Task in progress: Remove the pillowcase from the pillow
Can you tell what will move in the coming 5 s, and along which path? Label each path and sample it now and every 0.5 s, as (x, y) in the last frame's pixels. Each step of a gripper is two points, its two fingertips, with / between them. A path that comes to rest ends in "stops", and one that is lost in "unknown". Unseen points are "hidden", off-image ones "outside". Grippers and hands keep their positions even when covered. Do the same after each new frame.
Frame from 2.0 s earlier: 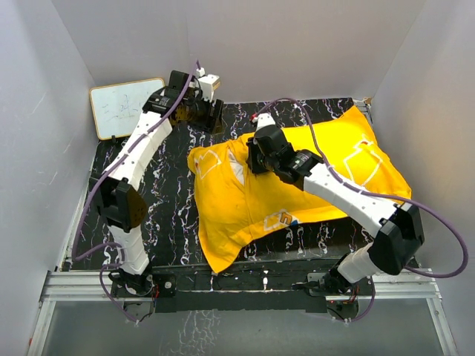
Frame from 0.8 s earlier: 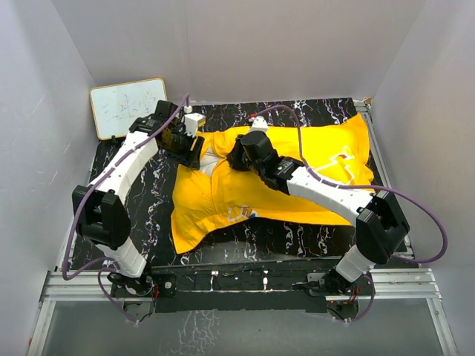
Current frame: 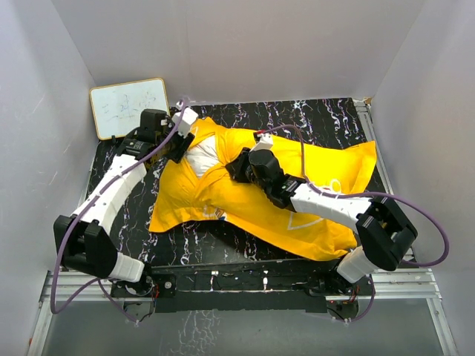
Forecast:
yellow pillowcase: (262, 187) (262, 190) (259, 189) (252, 186) (251, 186) (252, 188) (254, 193) (255, 193) (256, 195) stops
white pillow: (261, 185) (261, 187) (258, 186) (251, 183) (250, 183) (252, 185) (253, 190) (254, 191) (255, 193) stops
robot's left gripper: (172, 143)/(183, 151) (171, 135)/(182, 146) (177, 151)/(178, 151) (175, 151)/(176, 151) (174, 154)/(175, 154) (166, 157)/(169, 158) (168, 155)/(172, 156) (164, 159)/(168, 159) (165, 152)/(173, 154) (168, 137)/(177, 141) (169, 133)/(177, 137)
robot's right gripper: (228, 168)/(229, 168) (227, 168)/(228, 168) (227, 168)/(231, 168) (194, 148)/(215, 135) (189, 171)/(201, 156) (197, 169)/(198, 167) (199, 172)/(201, 170) (202, 174)/(204, 173) stops

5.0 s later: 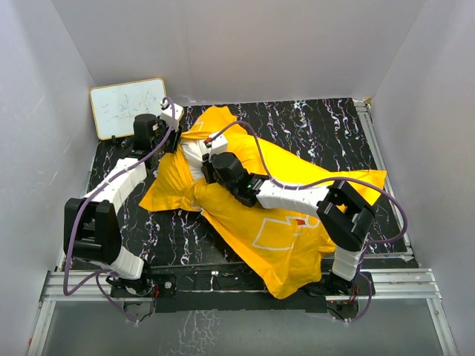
yellow pillowcase: (258, 198) (257, 198) (257, 196) (253, 193) (250, 191) (255, 194) (260, 197) (265, 199) (270, 201) (271, 202) (274, 202)
white pillow: (257, 196) (257, 196) (256, 193) (252, 190) (249, 188) (254, 191) (259, 195) (264, 197) (268, 199) (270, 200) (273, 199)
robot's left gripper: (169, 133)/(177, 137) (170, 145)/(180, 147) (172, 158)/(180, 157) (168, 152)/(174, 152) (172, 154)/(175, 154) (172, 157)/(174, 156) (168, 157)/(168, 157) (177, 171)/(177, 171) (181, 175)/(189, 174) (187, 176)/(197, 175) (198, 171)/(199, 171)
robot's right gripper: (204, 172)/(206, 171) (204, 173)/(206, 172) (194, 175)/(203, 169) (182, 167)/(197, 154) (176, 167)/(191, 149) (180, 165)/(191, 152) (197, 168)/(199, 166) (214, 177)/(216, 175) (213, 177)/(215, 176) (206, 181)/(208, 179) (207, 179)/(209, 177)

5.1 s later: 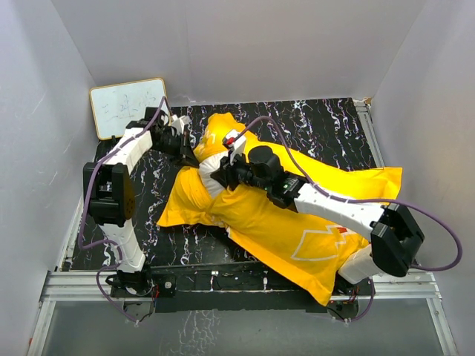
yellow pillowcase: (275, 202) (243, 149) (224, 117) (234, 128) (241, 129) (246, 129) (246, 129) (246, 128) (246, 127) (246, 125) (251, 127)
white pillow: (274, 199) (246, 147) (230, 117) (241, 130) (248, 132) (251, 131) (252, 131) (251, 130) (251, 128) (250, 126) (254, 128)
robot's left gripper: (199, 166)/(199, 166) (195, 50)/(197, 51) (214, 39)/(215, 40) (230, 79)/(231, 79) (253, 85)/(253, 86) (256, 87)/(257, 88) (258, 89)/(258, 90) (258, 90)/(258, 91) (257, 83)/(257, 84) (261, 83)/(261, 84) (249, 87)/(250, 88)
robot's right gripper: (210, 176)/(212, 174) (211, 108)/(213, 106) (225, 115)/(228, 113) (247, 145)/(253, 139) (238, 147)/(254, 119) (252, 148)/(267, 117) (231, 136)/(242, 103) (243, 140)/(254, 111) (233, 130)/(243, 100) (241, 103)/(243, 100) (254, 115)/(257, 113)

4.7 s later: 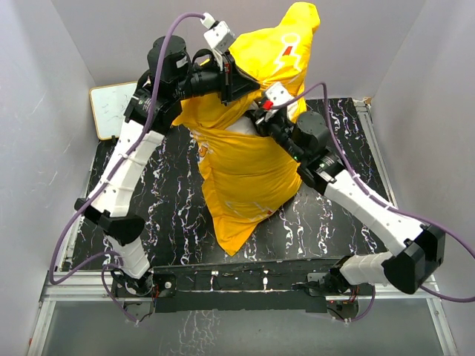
robot's left gripper: (259, 83)/(260, 84) (232, 79)/(243, 104) (256, 124)/(261, 154) (242, 93)/(252, 122) (245, 94)/(253, 128) (239, 102)/(246, 133) (245, 81)/(251, 104) (241, 78)/(249, 95) (237, 77)/(246, 90) (234, 84)/(241, 95) (232, 86)/(238, 94)
robot's right gripper: (249, 108)/(251, 105) (263, 111)/(266, 110) (247, 114)/(250, 113) (245, 115)/(248, 114) (242, 120)/(245, 118) (239, 123)/(242, 121) (250, 114)/(253, 113) (253, 111)/(256, 110) (254, 117)/(257, 116) (250, 119)/(253, 117) (246, 120)/(249, 119)

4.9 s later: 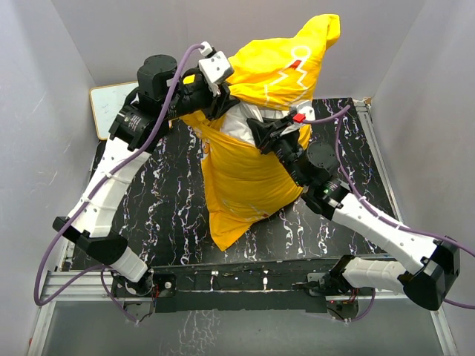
yellow pillowcase: (257, 127) (247, 130) (239, 132) (237, 132) (237, 131) (241, 129) (245, 128) (251, 129) (257, 131) stops
white pillow: (259, 128) (250, 131) (242, 134) (241, 133) (240, 133) (245, 131) (248, 130) (254, 131) (260, 133) stops
robot's left gripper: (232, 86)/(239, 96) (230, 74)/(236, 80) (226, 74)/(235, 89) (222, 120)/(227, 139) (220, 118)/(222, 126) (224, 98)/(226, 103) (224, 94)/(226, 97) (228, 76)/(232, 86) (237, 85)/(238, 87) (246, 111)/(246, 112) (246, 114)/(247, 114)
robot's right gripper: (248, 121)/(251, 119) (238, 122)/(240, 121) (227, 138)/(230, 137) (221, 134)/(224, 132) (222, 134)/(224, 132) (228, 126)/(231, 125) (230, 128)/(233, 127) (237, 128)/(240, 126) (248, 133)/(251, 132) (259, 148)/(261, 146) (275, 149)/(290, 131)

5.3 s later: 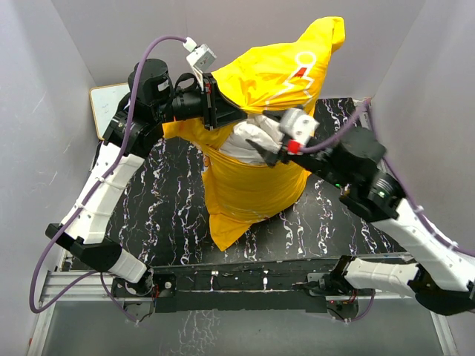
yellow pillowcase: (258, 131) (256, 130) (253, 129) (256, 130) (266, 134) (273, 136) (275, 136) (273, 140) (270, 143) (267, 146) (266, 143)
white pillow: (261, 134) (260, 133) (256, 131) (260, 132) (271, 137) (278, 141) (280, 141) (277, 144) (274, 148) (271, 151) (269, 146)
robot's left gripper: (248, 114)/(249, 115) (248, 115)/(249, 115) (245, 112)/(246, 113) (243, 109)/(244, 111) (240, 91)/(241, 93) (250, 95)/(251, 96) (258, 88)/(259, 89) (240, 113)/(241, 114) (251, 126)/(252, 126) (252, 129)/(253, 130) (255, 123)/(255, 124)
robot's right gripper: (246, 137)/(262, 112) (236, 144)/(250, 113) (233, 119)/(235, 113) (249, 131)/(251, 128) (266, 138)/(269, 136) (280, 151)/(282, 149) (281, 154)/(283, 152) (275, 172)/(284, 158) (257, 138)/(277, 105) (253, 158)/(265, 124) (247, 160)/(255, 138)

